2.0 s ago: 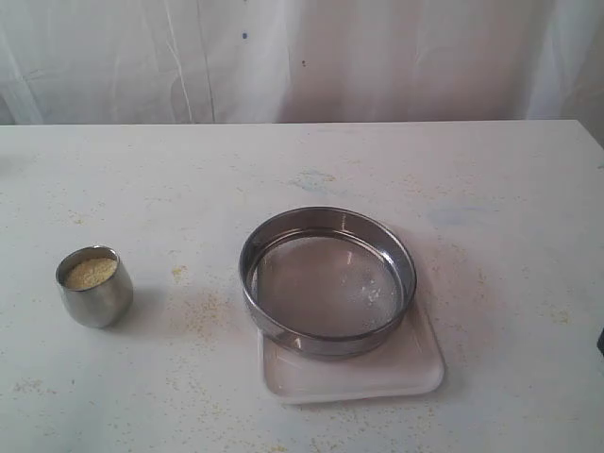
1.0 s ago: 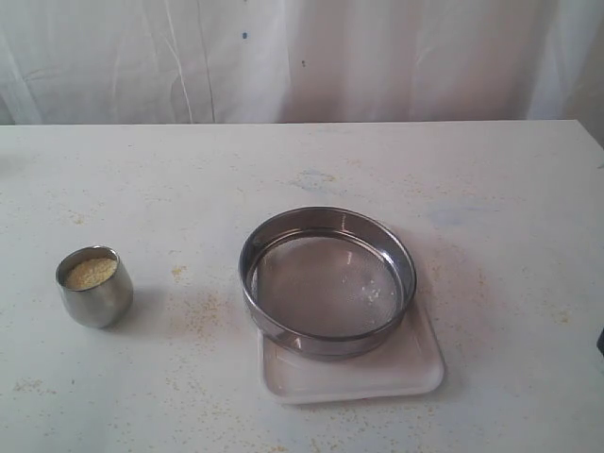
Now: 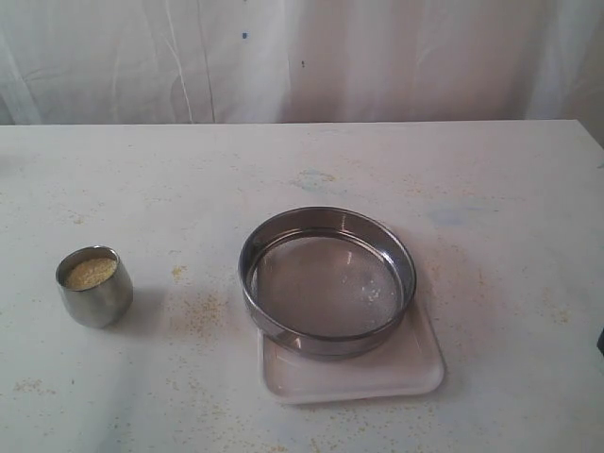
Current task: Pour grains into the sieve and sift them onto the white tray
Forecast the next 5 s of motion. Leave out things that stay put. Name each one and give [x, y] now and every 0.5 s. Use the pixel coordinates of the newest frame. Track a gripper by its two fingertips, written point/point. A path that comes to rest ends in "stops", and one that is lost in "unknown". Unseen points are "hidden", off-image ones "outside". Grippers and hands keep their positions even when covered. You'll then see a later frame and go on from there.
robot's left gripper: outside outside/[8, 243] outside/[41, 288] outside/[66, 293] outside/[64, 305] outside/[83, 297] [13, 297]/[96, 282] [20, 292]/[101, 274] [23, 274]/[104, 257] [20, 274]/[101, 255] [21, 263]/[102, 243]

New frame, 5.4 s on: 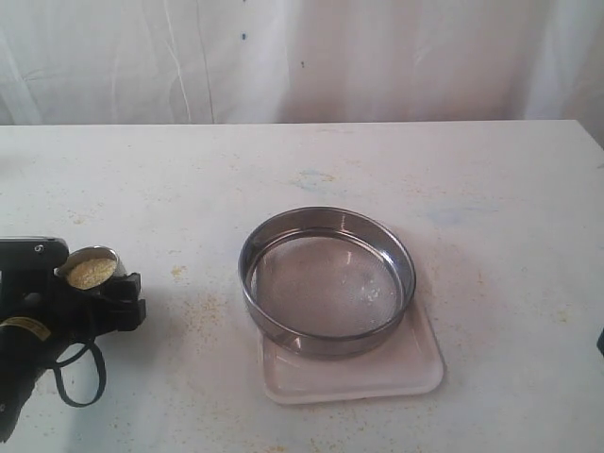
small steel cup: [94, 287] [94, 287] [94, 287] [97, 286] [124, 282] [166, 282] [176, 284] [179, 278] [183, 269] [197, 234] [239, 211]
yellow grains: [91, 274] [91, 274] [91, 274] [93, 273] [121, 269] [164, 269] [175, 271] [179, 265] [183, 258] [197, 224] [245, 207]
robot's left gripper: [22, 278]/[102, 258] [22, 282]/[102, 262] [22, 277]/[100, 255] [32, 274]/[96, 257] [74, 261]/[135, 254] [118, 253]/[176, 253] [127, 254]/[184, 256] [138, 250]/[194, 256] [133, 236]/[191, 244] [143, 201]/[201, 216] [189, 175]/[243, 204]

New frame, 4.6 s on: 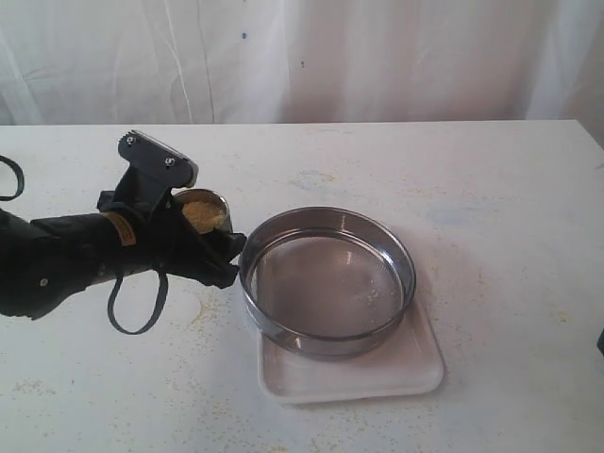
small steel cup: [200, 226] [249, 207] [269, 211] [280, 209] [286, 202] [289, 194] [292, 185] [294, 176] [297, 170] [300, 163] [296, 144]
yellow grains: [200, 217] [256, 205] [284, 218] [298, 230] [313, 260] [322, 278] [328, 287] [333, 297] stops
robot's left gripper: [148, 195]/[206, 211] [195, 169]/[248, 201] [219, 175]/[256, 224] [233, 171]/[250, 231] [243, 162]/[251, 226] [244, 159]/[244, 221] [259, 151]/[239, 209] [277, 134]/[238, 184] [282, 117]/[234, 164] [286, 117]/[236, 162] [280, 115]/[239, 168]

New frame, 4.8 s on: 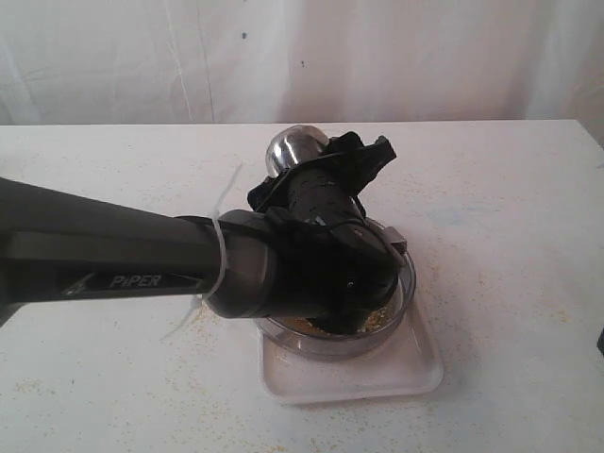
small steel cup: [302, 160] [288, 121] [49, 165] [11, 250] [22, 268] [33, 286] [40, 293] [43, 293] stops
robot's left gripper: [287, 118]/[238, 165] [210, 54]/[227, 131] outside/[60, 174] outside/[23, 238] outside/[32, 262] outside/[48, 277] outside/[54, 268] outside/[60, 272] outside/[67, 270] outside/[65, 271] outside/[50, 239]

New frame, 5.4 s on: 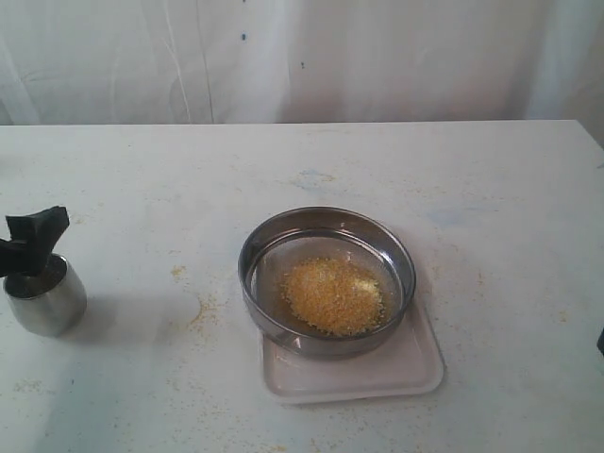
robot's left gripper: outside/[17, 194] outside outside outside outside outside outside outside stops
robot's right gripper: [602, 342]/[602, 342] [602, 342]/[602, 342] [602, 342]/[602, 342] [602, 342]/[602, 342] [602, 342]/[602, 342] [602, 342]/[602, 342] [602, 342]/[602, 342] [602, 342]/[602, 342] [602, 342]/[602, 342] outside outside

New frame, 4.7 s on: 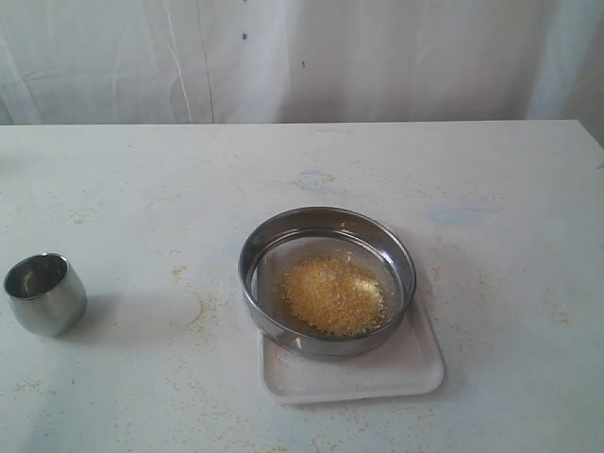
round metal sieve: [327, 281] [327, 281] [327, 281] [327, 281] [327, 281] [327, 281] [325, 283] [318, 288] [335, 292] [331, 257] [338, 272]
robot's right gripper: outside outside [401, 208]/[447, 181] [395, 233]/[431, 219] [353, 227]/[384, 218] [355, 249]/[381, 238] [353, 265]/[371, 251] [357, 260]/[363, 256] [370, 224]/[375, 221] [381, 230]/[387, 228] [390, 244]/[395, 242]

